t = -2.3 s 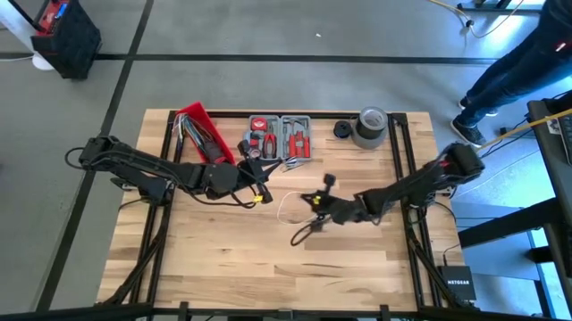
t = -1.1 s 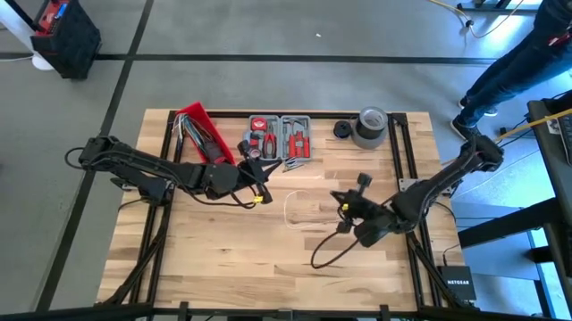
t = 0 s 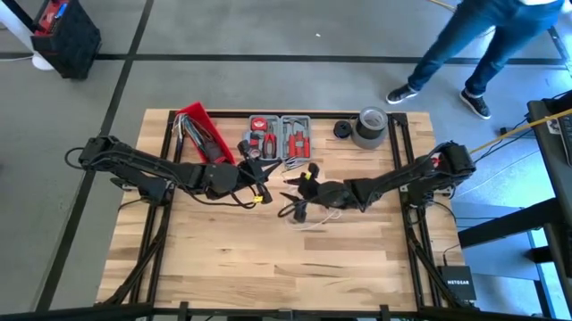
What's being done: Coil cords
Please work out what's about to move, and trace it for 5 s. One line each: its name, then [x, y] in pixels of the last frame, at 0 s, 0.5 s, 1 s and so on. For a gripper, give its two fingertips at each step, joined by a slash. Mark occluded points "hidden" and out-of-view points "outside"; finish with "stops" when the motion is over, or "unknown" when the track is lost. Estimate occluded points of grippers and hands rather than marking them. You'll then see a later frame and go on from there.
robot's right gripper: [281, 192]/[284, 181] [283, 186]/[285, 181] [284, 192]/[284, 192] [317, 183]/[317, 183] [296, 206]/[296, 205] [293, 195]/[293, 194] [333, 186]/[333, 185] [344, 193]/[345, 191] [314, 198]/[319, 188] [289, 188]/[292, 180] [289, 181]/[290, 178]

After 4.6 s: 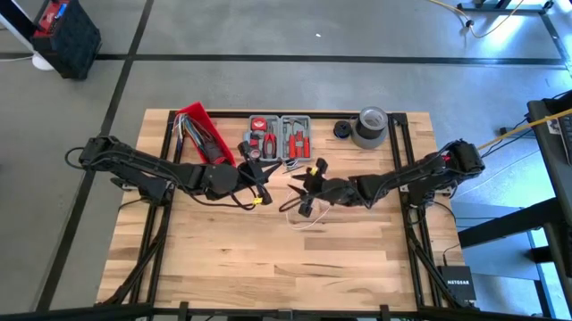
robot's right gripper: [289, 185]/[292, 178] [290, 181]/[290, 180] [284, 202]/[285, 202] [313, 195]/[313, 195] [310, 201]/[310, 200] [278, 222]/[278, 222] [309, 211]/[309, 211] [336, 201]/[336, 201] [344, 185]/[344, 185] [333, 209]/[335, 200] [297, 185]/[301, 177]

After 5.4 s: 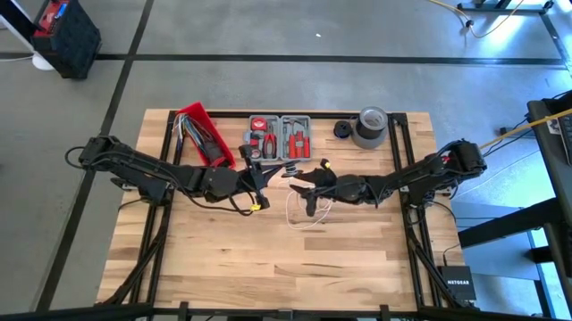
black spool: [291, 169] [291, 169] [291, 169] [291, 169] [290, 173] [291, 182] [292, 169] [290, 166] stops
robot's left gripper: [281, 165]/[281, 165] [281, 165]/[281, 165] [281, 165]/[281, 165] [281, 165]/[282, 165] [281, 169]/[281, 169] [282, 179]/[282, 179] [282, 165]/[282, 166] stops
robot's right gripper: [290, 185]/[293, 176] [290, 187]/[292, 178] [287, 182]/[288, 180] [286, 198]/[286, 197] [307, 198]/[307, 198] [309, 205]/[309, 205] [281, 225]/[281, 225] [298, 227]/[298, 227] [330, 210]/[330, 210] [317, 204]/[317, 204] [297, 225]/[297, 225]

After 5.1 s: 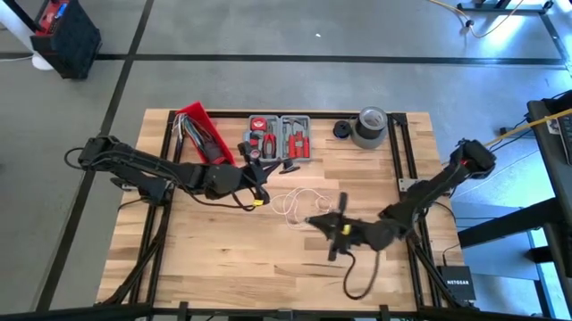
white cord: [301, 203] [304, 200] [302, 203] [304, 204] [309, 201] [313, 196] [312, 196] [307, 204] stops
black spool: [289, 166] [290, 166] [290, 166] [288, 163] [287, 163] [273, 151] [268, 150] [281, 170] [284, 164] [288, 163] [293, 164]
robot's left gripper: [280, 162]/[280, 162] [280, 162]/[280, 162] [280, 162]/[280, 162] [279, 160]/[279, 160] [278, 160]/[278, 160] [270, 150]/[270, 150] [262, 148]/[262, 149] [273, 166]/[273, 166] [276, 162]/[276, 162] [287, 161]/[287, 161] [287, 161]/[287, 162]
robot's right gripper: [305, 220]/[305, 220] [334, 206]/[334, 206] [324, 199]/[325, 198] [310, 230]/[310, 230] [349, 205]/[349, 205] [366, 209]/[366, 208] [362, 199]/[362, 199] [336, 198]/[337, 197] [335, 191]/[341, 182] [306, 186]/[311, 177] [292, 181]/[296, 172]

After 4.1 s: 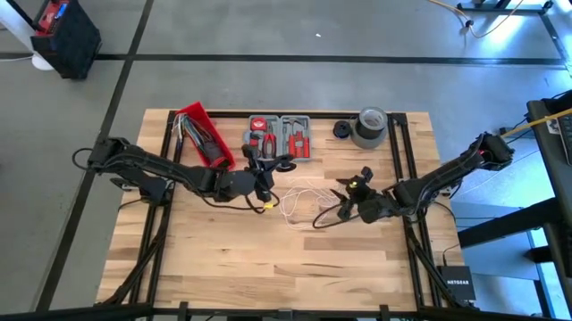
black spool: [285, 163] [289, 163] [293, 164] [297, 163] [292, 163] [294, 177] [306, 205] [298, 210] [296, 212] [300, 224] [304, 234]
robot's left gripper: [278, 161]/[278, 161] [287, 161]/[287, 161] [287, 161]/[287, 161] [287, 161]/[287, 161] [284, 161]/[284, 161] [289, 173]/[289, 173] [289, 186]/[289, 187] [286, 180]/[286, 181] [287, 188]/[287, 190] [290, 199]/[290, 203] [292, 218]/[292, 221]
robot's right gripper: [331, 190]/[337, 181] [299, 187]/[303, 178] [292, 179]/[296, 171] [289, 183]/[290, 182] [307, 191]/[308, 191] [325, 183]/[325, 182] [312, 187]/[312, 187] [311, 193]/[314, 186] [318, 209]/[319, 198] [313, 212]/[314, 201] [307, 227]/[307, 216]

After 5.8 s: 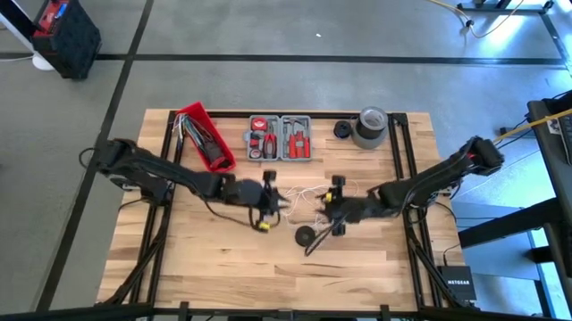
robot's left gripper: [291, 204]/[291, 208] [267, 175]/[267, 175] [256, 179]/[256, 180] [256, 179]/[256, 179] [236, 168]/[236, 169] [222, 166]/[222, 166] stops
robot's right gripper: [314, 210]/[314, 198] [334, 178]/[335, 172] [352, 166]/[352, 165] [352, 176]/[352, 176] [353, 181]/[353, 180] stops

